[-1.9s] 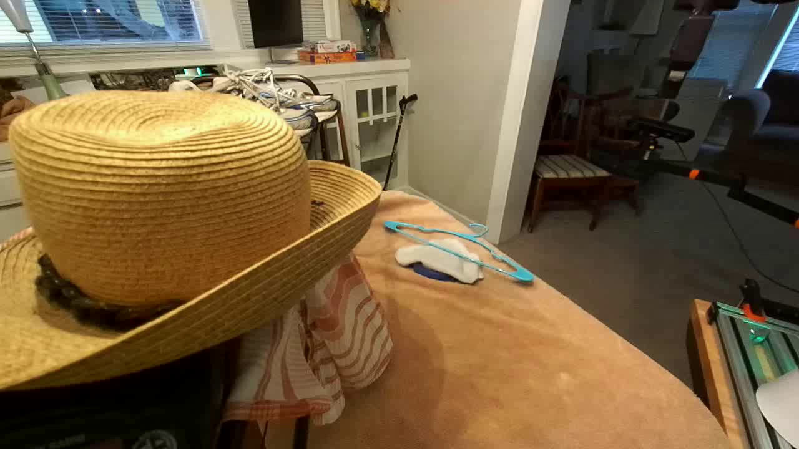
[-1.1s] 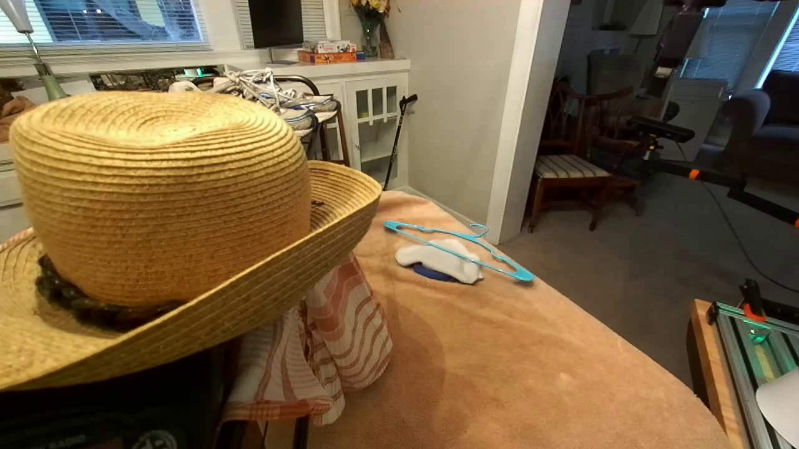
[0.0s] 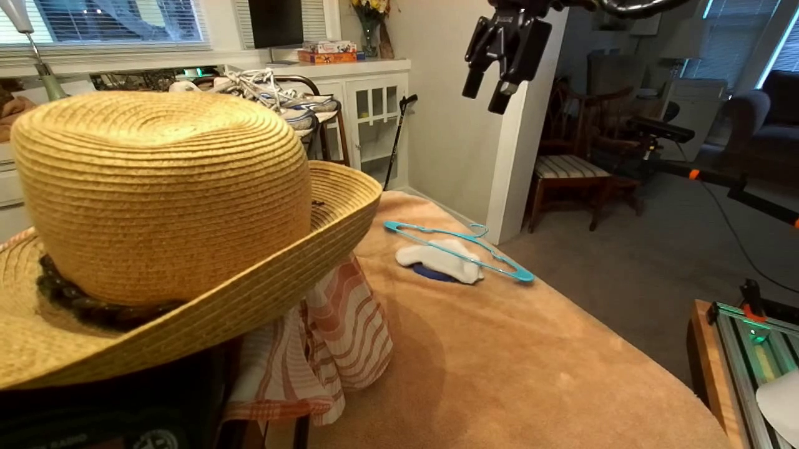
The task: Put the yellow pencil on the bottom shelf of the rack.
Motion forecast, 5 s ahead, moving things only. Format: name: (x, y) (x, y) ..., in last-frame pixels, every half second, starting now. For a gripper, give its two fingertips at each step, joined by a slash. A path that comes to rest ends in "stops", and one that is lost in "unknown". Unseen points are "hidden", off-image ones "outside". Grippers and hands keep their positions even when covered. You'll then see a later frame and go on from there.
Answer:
gripper: (470, 97)/(496, 112) (390, 101)/(413, 121) (332, 104)/(343, 126) (312, 111)/(314, 134) (311, 111)/(311, 135) (284, 131)/(278, 157) (271, 143)/(262, 170) (270, 145)/(259, 169) (264, 156)/(254, 174) stops

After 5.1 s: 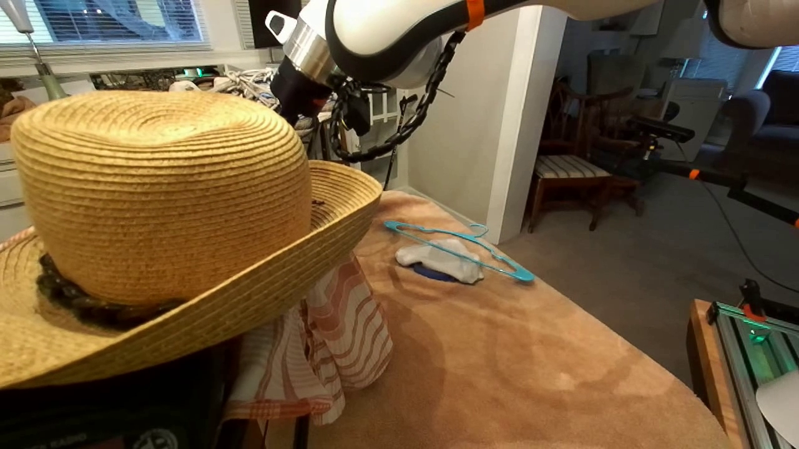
yellow pencil: hidden hidden hidden (269, 95) (348, 93) (366, 133) (384, 174) (393, 196) hidden hidden hidden
gripper: (261, 161)/(254, 172) (253, 169)/(251, 171) (250, 146)/(249, 148) (273, 90)/(272, 91) (366, 94)/(367, 95) (425, 135)/(427, 136) (422, 179)/(424, 181) (383, 202)/(384, 205) (350, 198)/(350, 201) (345, 200)/(344, 203) (328, 230)/(327, 233)

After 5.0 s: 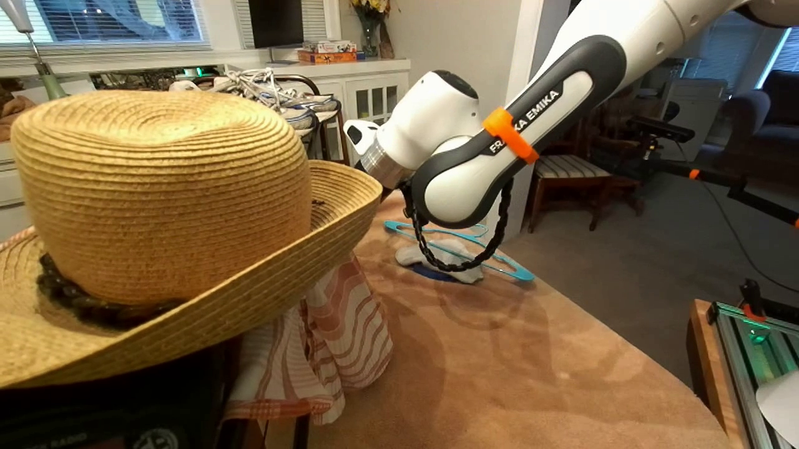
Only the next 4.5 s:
gripper: (328, 230)/(327, 233) (315, 217)/(315, 219) (296, 219)/(295, 222) (291, 221)/(290, 223) (289, 217)/(285, 227) (296, 196)/(287, 221) (314, 171)/(306, 197) (337, 154)/(337, 182) (364, 127)/(381, 153) (408, 80)/(428, 103)

